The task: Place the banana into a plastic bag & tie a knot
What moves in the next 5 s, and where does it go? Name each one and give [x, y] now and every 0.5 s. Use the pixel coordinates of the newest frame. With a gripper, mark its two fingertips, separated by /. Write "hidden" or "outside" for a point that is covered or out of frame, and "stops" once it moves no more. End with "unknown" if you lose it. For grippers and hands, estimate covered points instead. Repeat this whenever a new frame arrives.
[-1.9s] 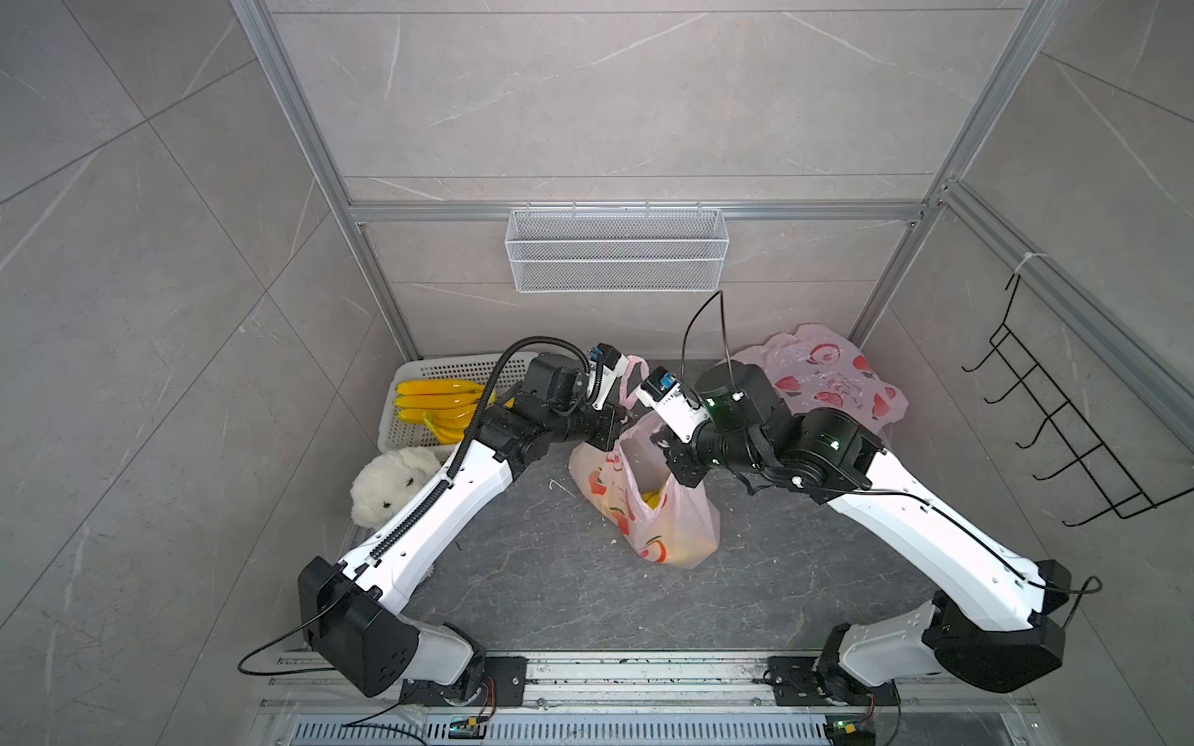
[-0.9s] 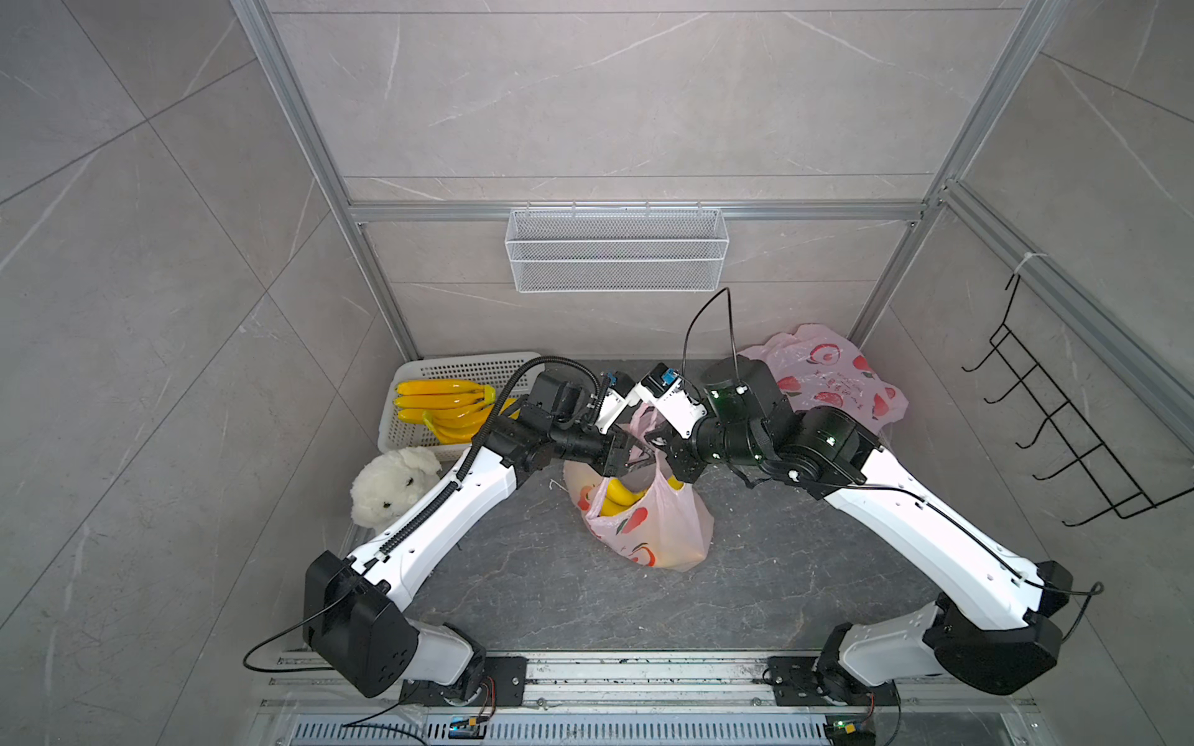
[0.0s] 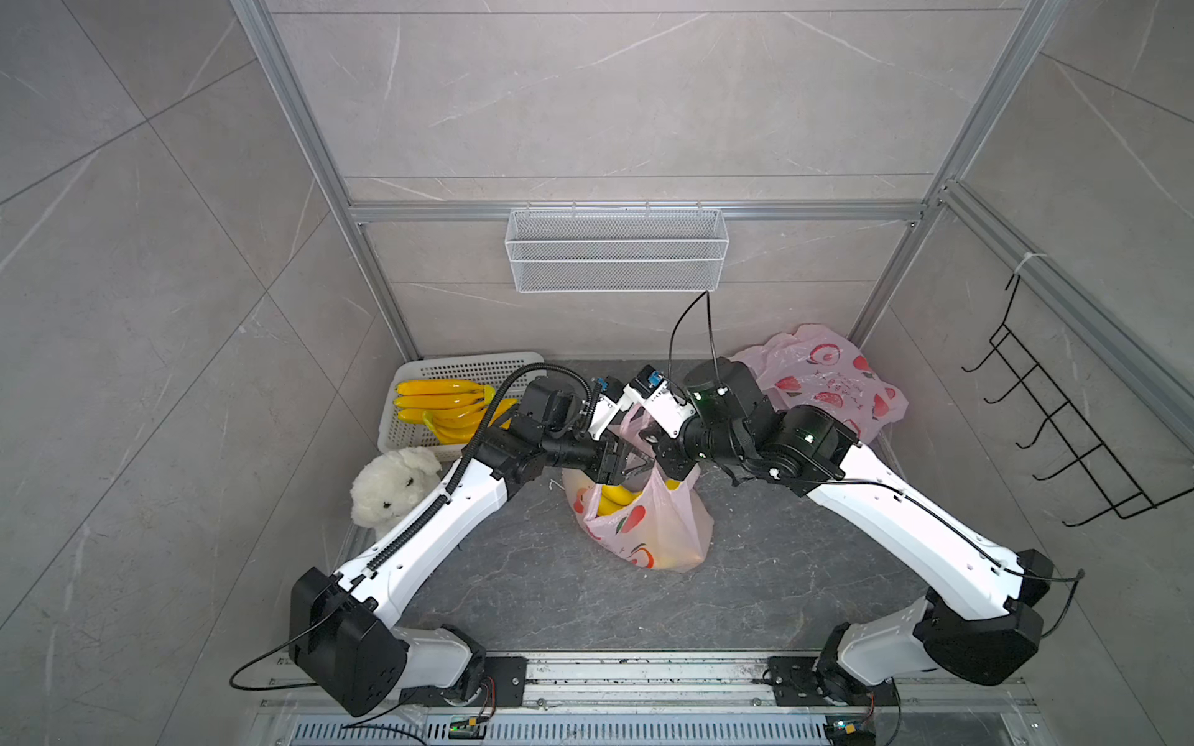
robot's left gripper: [636, 454]/[653, 465] [641, 457]/[655, 467] [650, 466]/[652, 467] [650, 453]/[650, 453] [653, 457]/[653, 457] [655, 460]/[655, 460] [653, 458]/[657, 461] [653, 463]/[662, 470] stops
robot's right gripper: [642, 434]/[642, 434] [628, 441]/[628, 441] [628, 443]/[628, 442] [635, 447]/[650, 430] [634, 441]/[662, 417] [634, 435]/[652, 421] [646, 425]/[646, 425] [643, 441]/[643, 441] [637, 441]/[637, 441] [650, 437]/[671, 420] [652, 435]/[669, 423]

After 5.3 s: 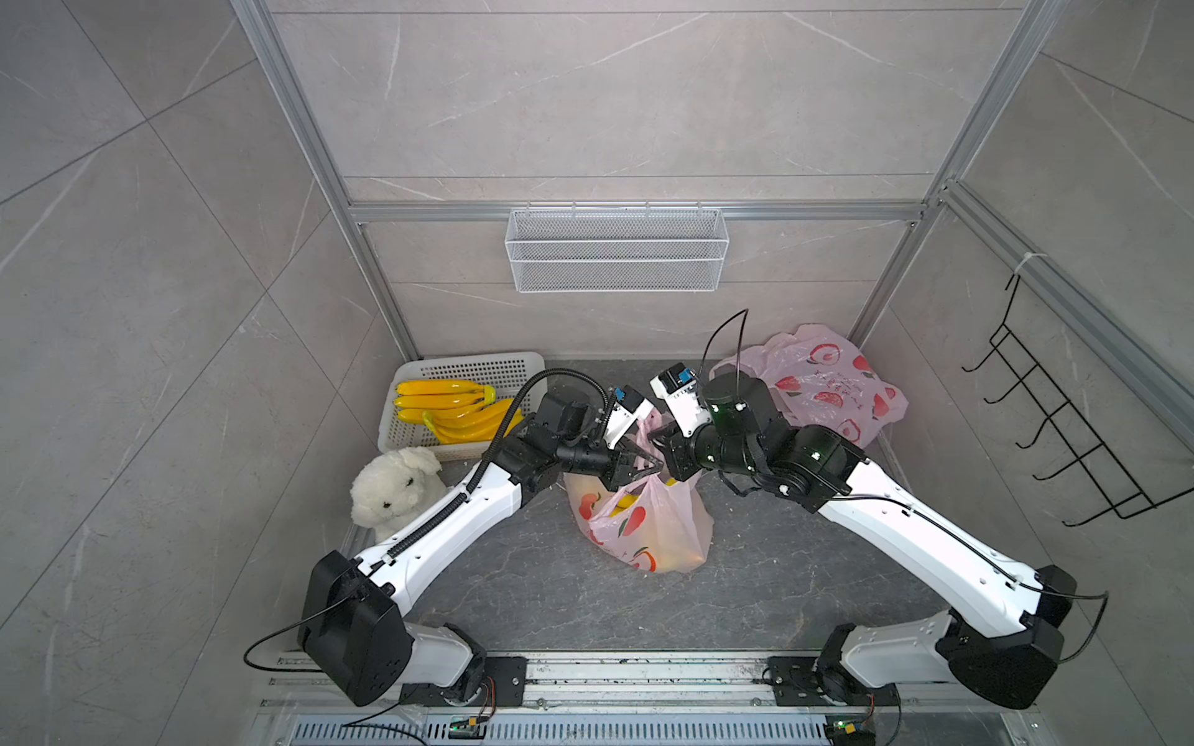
robot's right gripper: [649, 437]/[652, 435] [647, 441]/[647, 441] [646, 443]/[646, 443] [649, 446]/[653, 443] [667, 427]/[684, 419] [652, 420]/[669, 412] [651, 421]/[665, 415] [645, 433]/[652, 429] [677, 432]/[677, 432] [688, 439]/[688, 439] [694, 428]/[694, 428]

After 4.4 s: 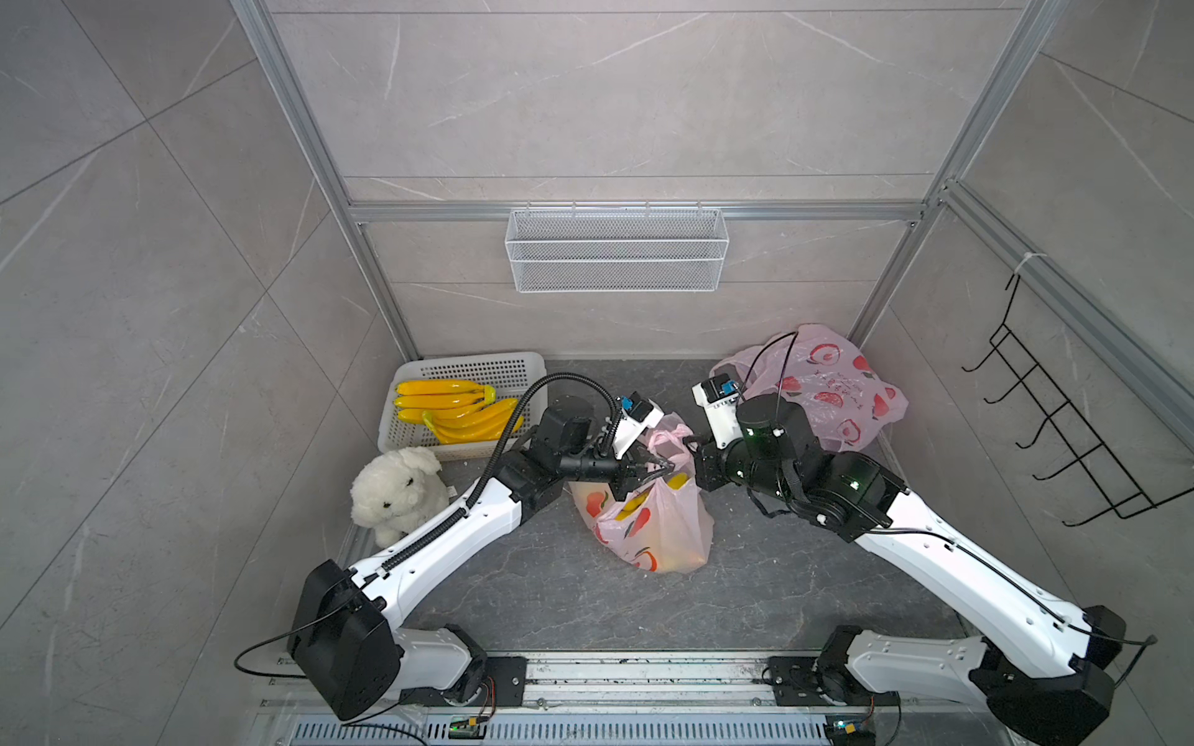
robot's right gripper: [687, 440]/[687, 440] [692, 428]/[692, 428] [695, 437]/[696, 437] [680, 436]/[680, 436] [673, 440]/[673, 440] [663, 446]/[663, 446] [667, 448]/[667, 448] [668, 447]/[676, 443] [661, 446]/[676, 436] [661, 450]/[674, 440] [656, 444]/[656, 444]

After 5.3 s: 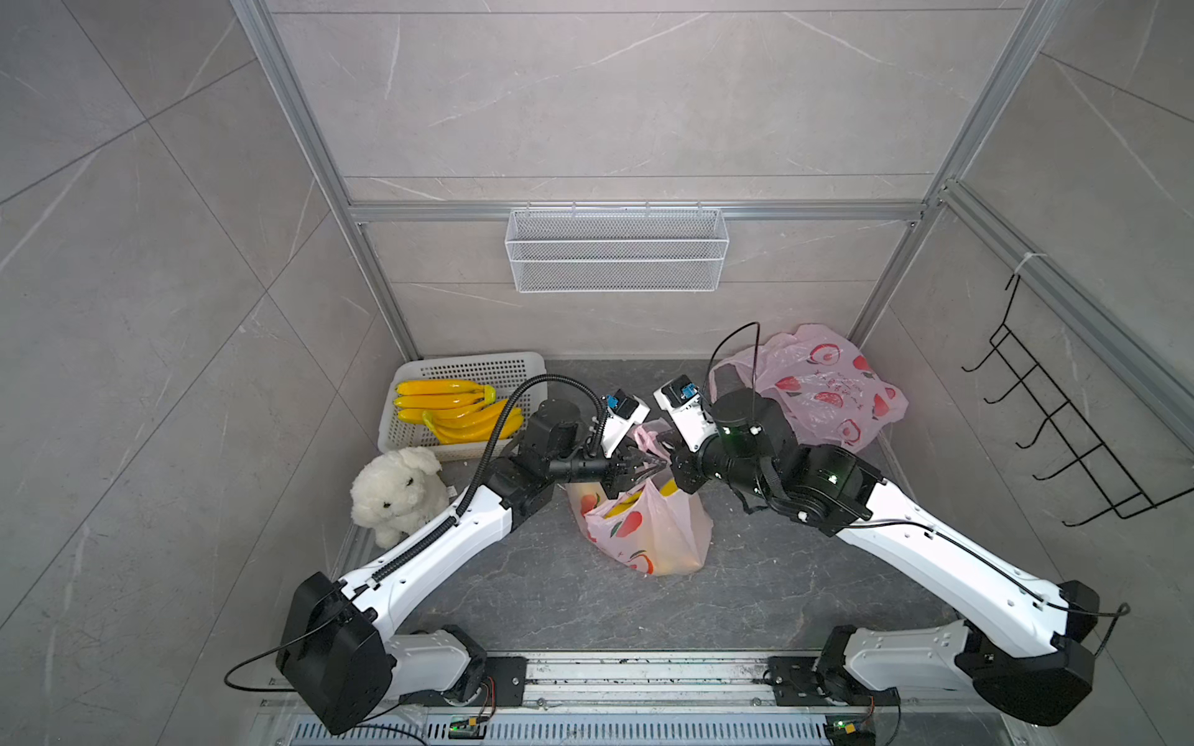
robot's right gripper: [659, 438]/[659, 438] [659, 441]/[670, 431] [655, 454]/[665, 443] [652, 451]/[658, 445] [654, 444]/[654, 444] [643, 450]/[643, 450] [661, 446]/[661, 446] [668, 435]/[668, 435] [656, 428]/[656, 428] [688, 429]/[688, 429] [683, 461]/[683, 461]

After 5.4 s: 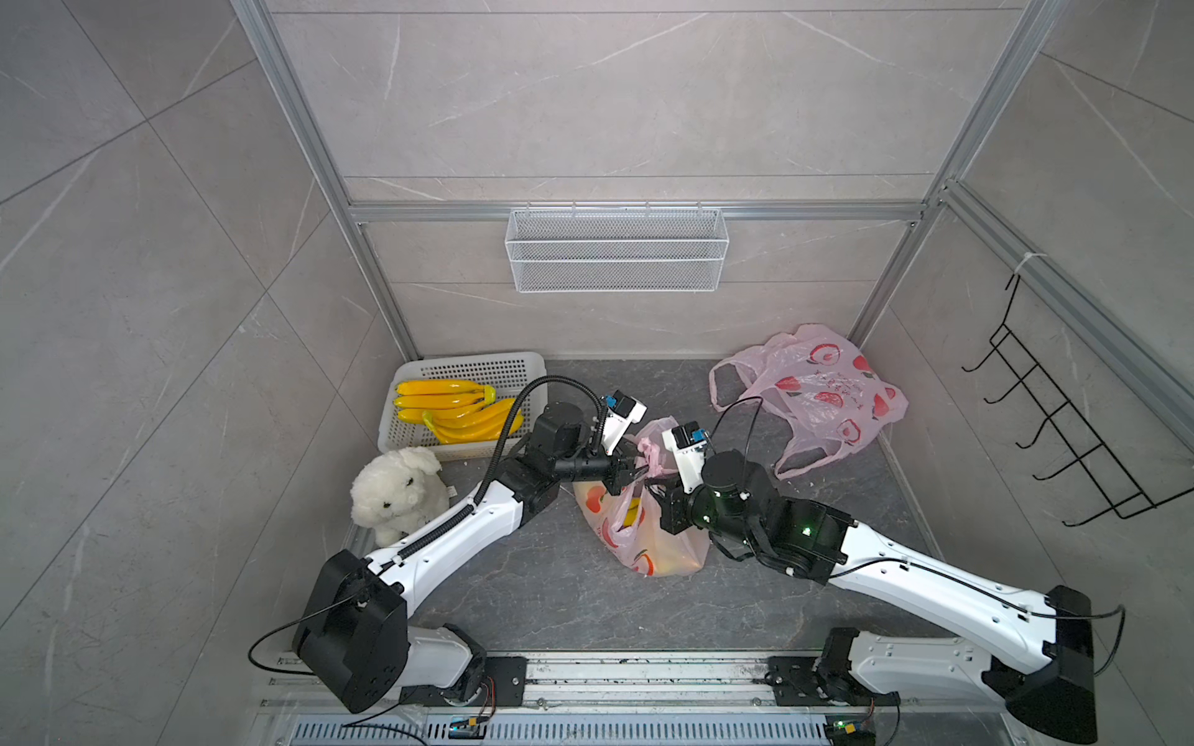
robot's left gripper: [659, 458]/[659, 458] [650, 458]/[654, 461] [636, 463]/[643, 469] [634, 466]/[641, 473] [633, 466]/[643, 476] [627, 467]/[637, 476] [632, 470]/[642, 482] [637, 475]/[640, 479] stops
robot's right gripper: [646, 484]/[646, 484] [636, 485]/[636, 485] [626, 484]/[626, 484] [629, 483]/[629, 483] [633, 484]/[633, 484] [636, 483]/[636, 483] [633, 482]/[633, 482] [631, 488]/[631, 488] [628, 493]/[633, 490] [657, 476]/[677, 458] [642, 486]/[663, 462]

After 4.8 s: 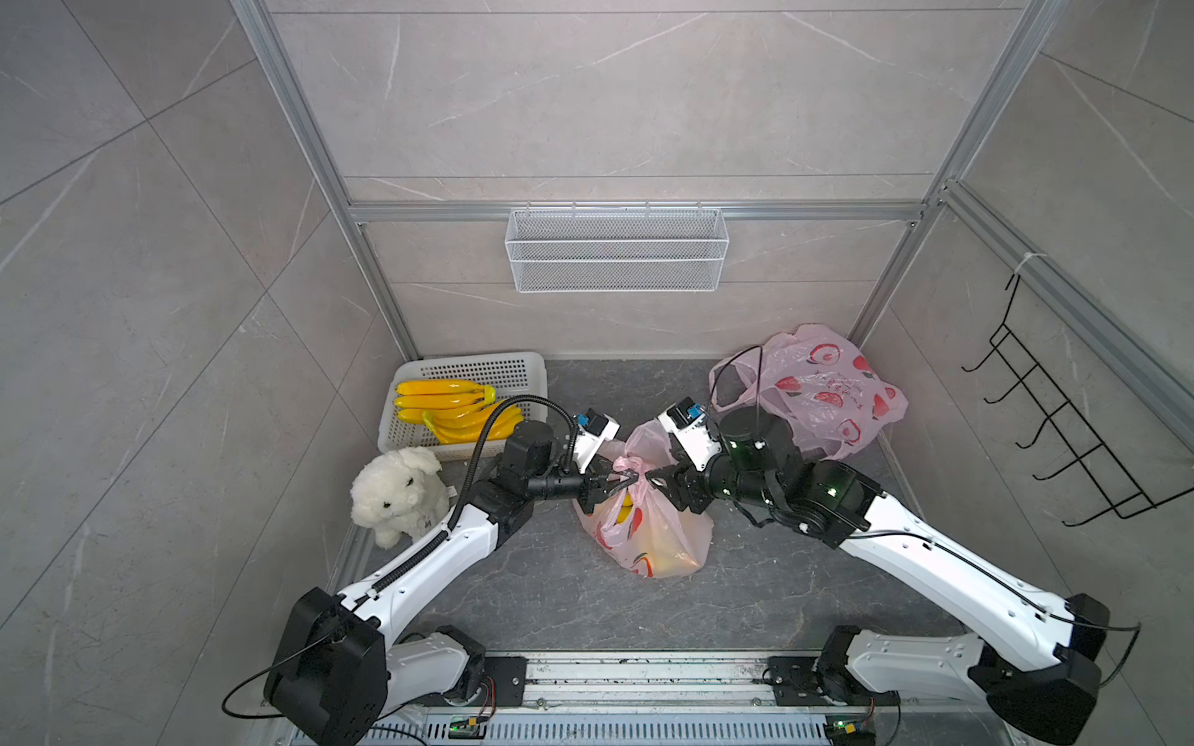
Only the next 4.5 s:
robot's right gripper: [648, 476]/[670, 454] [636, 494]/[655, 469] [634, 501]/[645, 483] [634, 496]/[634, 496] [648, 486]/[648, 486] stops

